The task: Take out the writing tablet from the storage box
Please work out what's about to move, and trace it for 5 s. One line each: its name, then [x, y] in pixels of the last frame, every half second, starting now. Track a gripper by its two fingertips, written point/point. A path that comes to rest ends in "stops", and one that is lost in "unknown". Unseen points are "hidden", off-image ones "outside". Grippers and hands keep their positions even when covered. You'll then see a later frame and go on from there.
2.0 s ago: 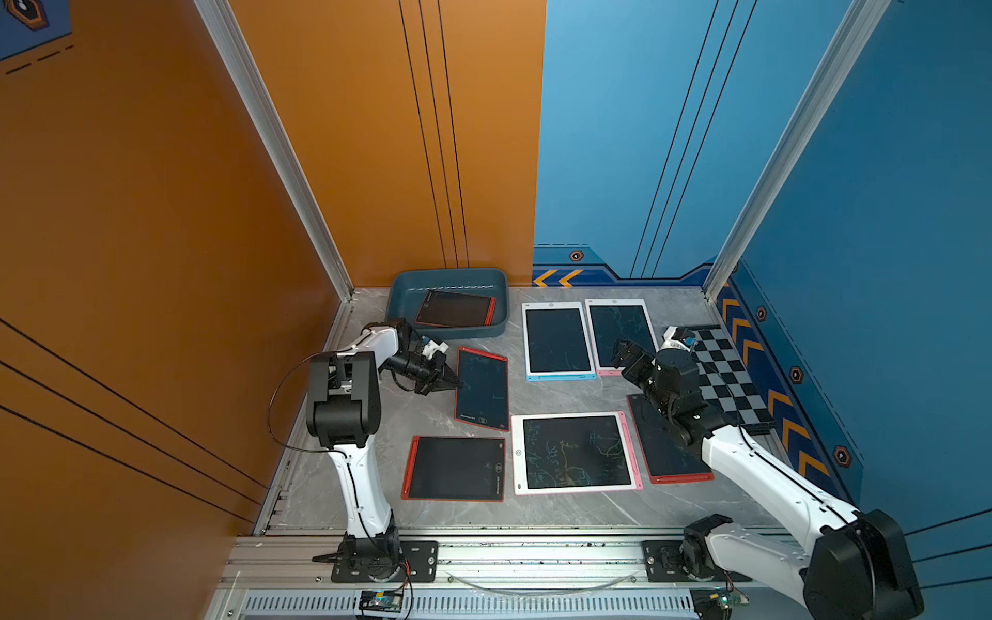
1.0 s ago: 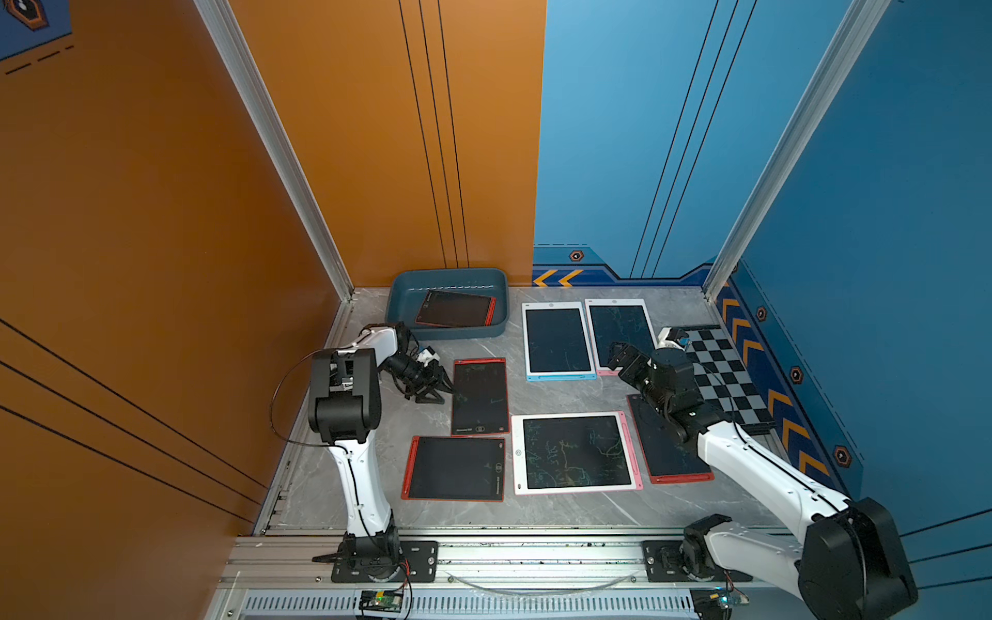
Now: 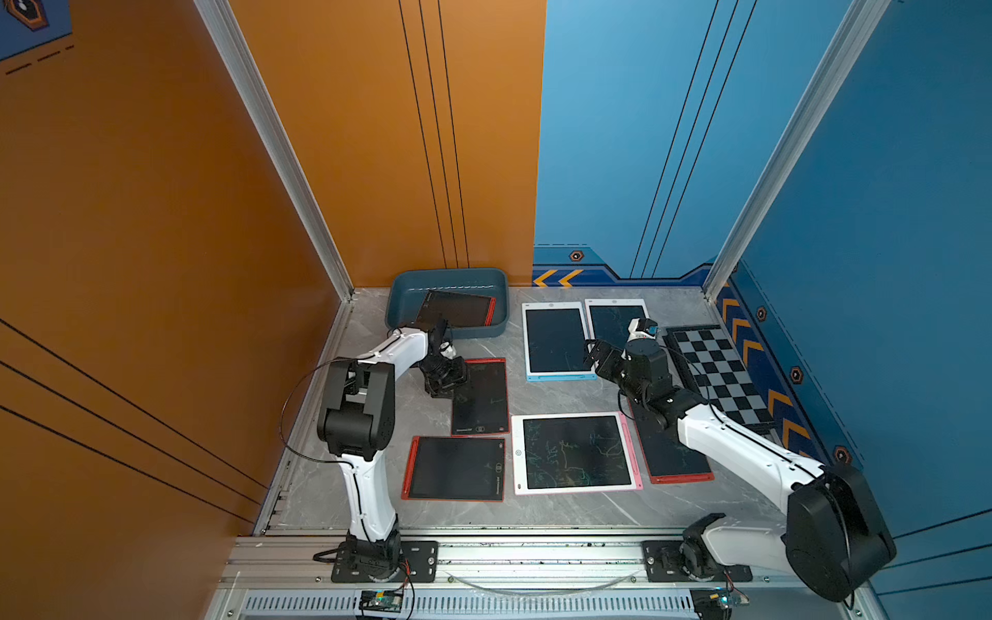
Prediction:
robot's left gripper: [454, 396]/[473, 389] [456, 388]/[475, 381] [453, 404]/[474, 398] [457, 400]/[478, 394] [455, 379]/[477, 372] [418, 317]/[447, 306] [415, 316]/[445, 305] [413, 309]/[441, 299] [408, 314]/[436, 304] [425, 311]/[452, 300] [436, 306]/[459, 293]
robot's right gripper: [586, 342]/[616, 356] [586, 342]/[616, 356] [585, 344]/[615, 358] [584, 345]/[615, 358] [577, 339]/[608, 351] [518, 309]/[549, 314] [491, 315]/[520, 318] [489, 317]/[508, 319] [494, 320]/[504, 321] stops

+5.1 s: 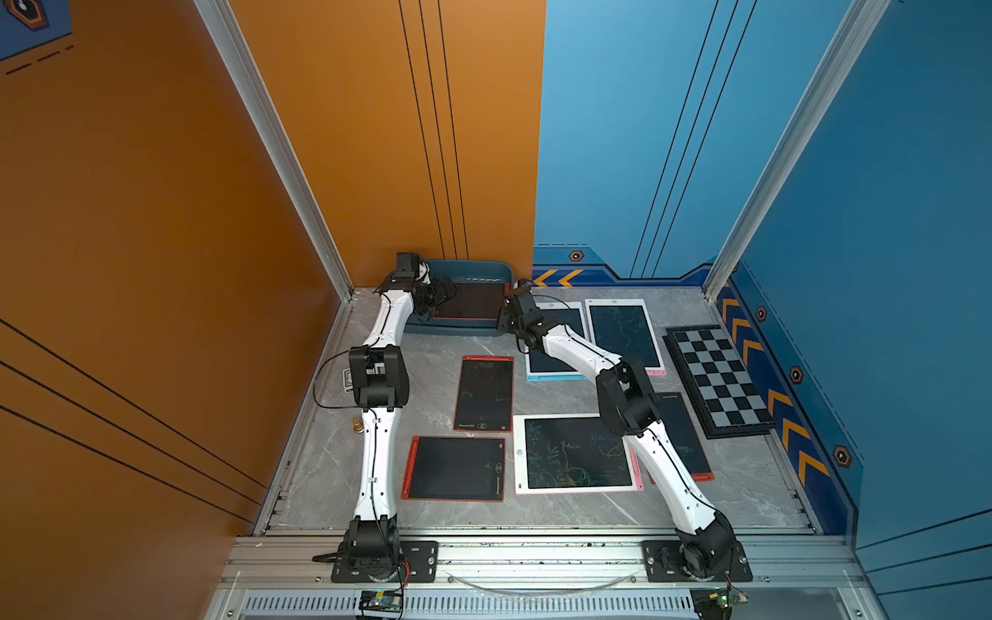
red-framed writing tablet: [471, 302] [474, 290] [471, 293] [469, 297] [468, 297] [466, 294] [462, 287] [446, 288] [445, 284] [451, 271] [469, 278]
robot's left gripper: [437, 303]/[459, 290] [452, 277]/[465, 265] [458, 287]/[467, 278] [452, 293]/[467, 279] [446, 290]/[455, 283] [448, 290]/[448, 289] [440, 279]/[441, 278] [425, 287]/[425, 287] [424, 290]/[425, 289] [435, 280]/[435, 279] [450, 292]/[451, 291]
robot's right gripper: [500, 316]/[507, 317] [500, 315]/[507, 317] [498, 314]/[505, 316] [498, 313]/[505, 315] [498, 313]/[505, 315] [498, 312]/[505, 315] [499, 309]/[504, 313] [499, 313]/[512, 322] [516, 287]/[527, 301] [493, 311]/[490, 323] [489, 297]/[482, 305]

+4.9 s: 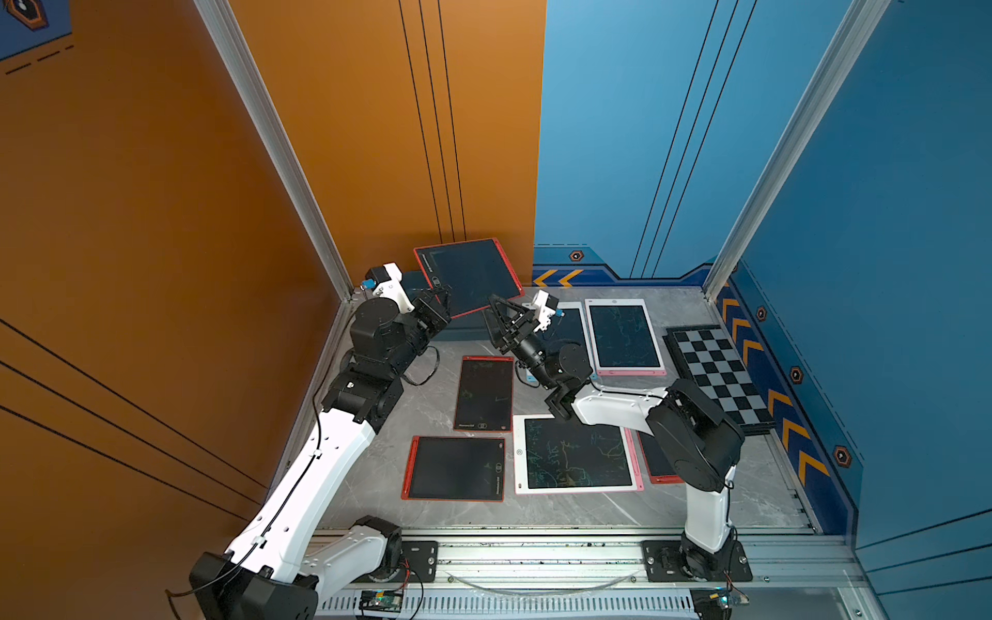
red-framed writing tablet: [468, 277] [471, 279] [471, 282] [471, 280] [459, 298] [425, 345] [418, 383] [418, 393] stops
robot's left gripper: [448, 288]/[449, 287] [450, 291]/[451, 290] [451, 294]/[452, 294] [445, 298]/[457, 287] [356, 320]/[381, 293] [344, 358]/[376, 332] [350, 366]/[379, 340] stops
robot's right gripper: [490, 298]/[484, 307] [487, 300]/[483, 305] [489, 300]/[487, 303] [490, 295]/[489, 296] [474, 287]/[474, 288] [436, 356]/[437, 356] [429, 393]/[429, 394] [434, 381]/[435, 381] [437, 383]/[440, 384] [441, 385]/[449, 388] [441, 384]/[451, 388]

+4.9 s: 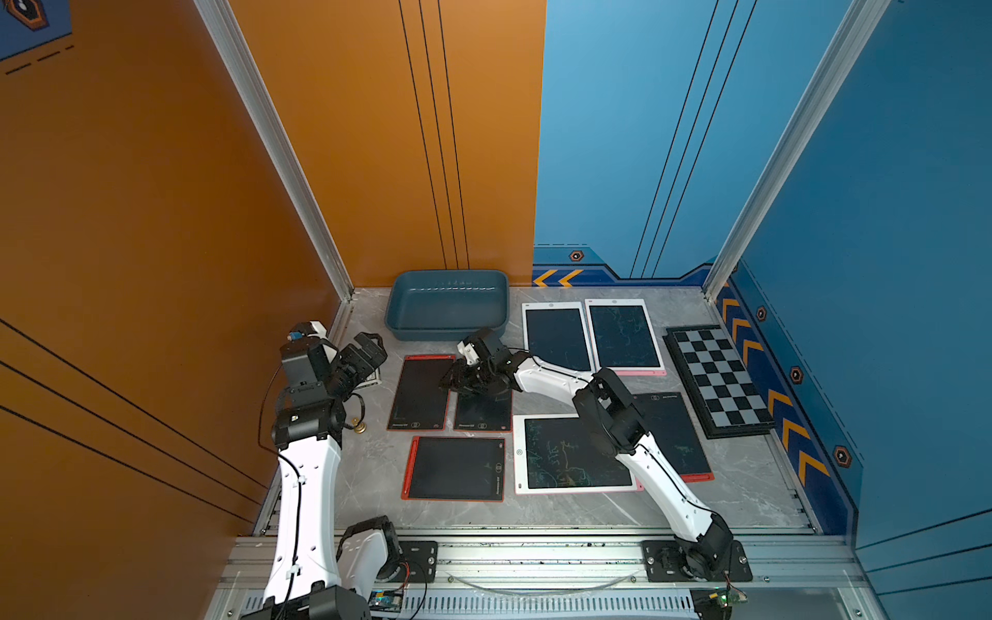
robot's left gripper: [348, 363]/[377, 337] [348, 363]/[377, 338] [355, 362]/[383, 337] [405, 361]/[439, 347] [427, 365]/[467, 368] [369, 395]/[410, 386] [382, 380]/[419, 376] stops
robot's right gripper: [441, 384]/[450, 388] [446, 385]/[457, 388] [481, 343]/[504, 341] [579, 339]/[618, 340] [678, 364]/[719, 382] [687, 386]/[727, 406] [664, 384]/[705, 394] [644, 375]/[681, 379] [645, 367]/[683, 371] stops

